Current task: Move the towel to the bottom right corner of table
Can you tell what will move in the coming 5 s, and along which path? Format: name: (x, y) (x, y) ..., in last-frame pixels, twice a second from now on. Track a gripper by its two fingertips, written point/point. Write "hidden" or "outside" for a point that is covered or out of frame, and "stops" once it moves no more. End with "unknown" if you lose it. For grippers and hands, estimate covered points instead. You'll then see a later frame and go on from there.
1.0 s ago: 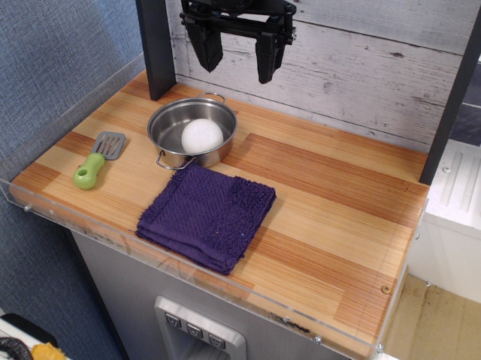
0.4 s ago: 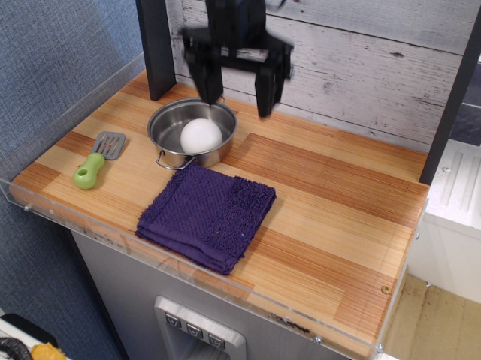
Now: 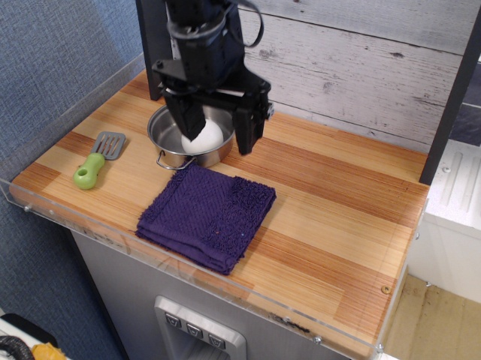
purple towel: (207, 217) (207, 217) (207, 217) (207, 217) (209, 217) (252, 234) (295, 252) (299, 263) stops
black robot gripper: (191, 140)/(244, 155) (185, 170)/(238, 190) (198, 197)/(249, 220) (203, 207)/(252, 230) (210, 214)/(257, 241) (251, 231)/(306, 257) (293, 249)/(354, 274) (295, 251)/(360, 276) (292, 191)/(362, 214) (276, 160)/(346, 178) (262, 137)/(328, 153)

